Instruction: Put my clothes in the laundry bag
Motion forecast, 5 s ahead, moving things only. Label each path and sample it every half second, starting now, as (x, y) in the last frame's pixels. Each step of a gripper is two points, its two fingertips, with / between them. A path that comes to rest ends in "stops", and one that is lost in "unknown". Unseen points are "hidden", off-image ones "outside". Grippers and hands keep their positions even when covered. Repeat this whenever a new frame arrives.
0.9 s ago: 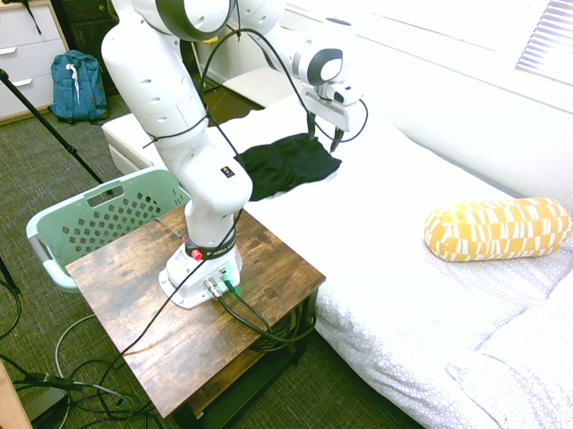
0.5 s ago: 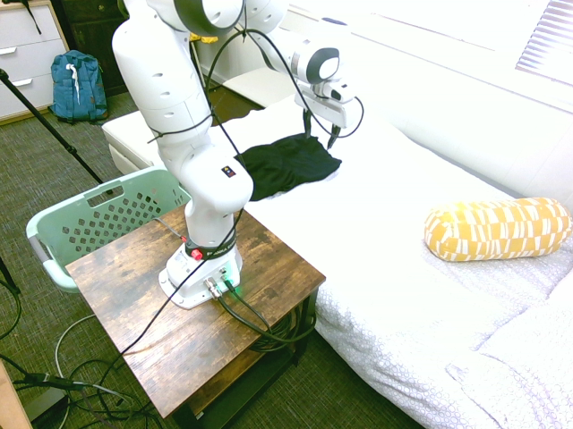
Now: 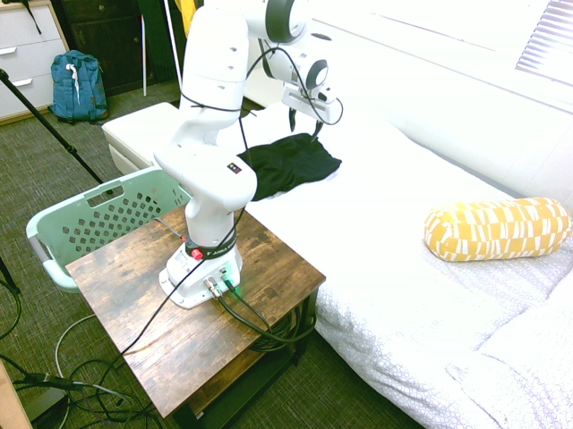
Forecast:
black garment: (285, 165) (285, 165) (285, 166) (284, 167) (283, 167) (284, 168) (283, 167) (270, 163) (218, 161) (130, 182) (137, 206)
robot gripper: (293, 131)/(312, 141) (280, 155)/(299, 163) (275, 167)/(294, 175) (271, 174)/(291, 182) (274, 177)/(288, 183) (279, 181)/(285, 184) (278, 177)/(282, 179) (257, 151)/(261, 152) (198, 128)/(202, 128) (121, 133)/(127, 132) (129, 142)/(142, 140)

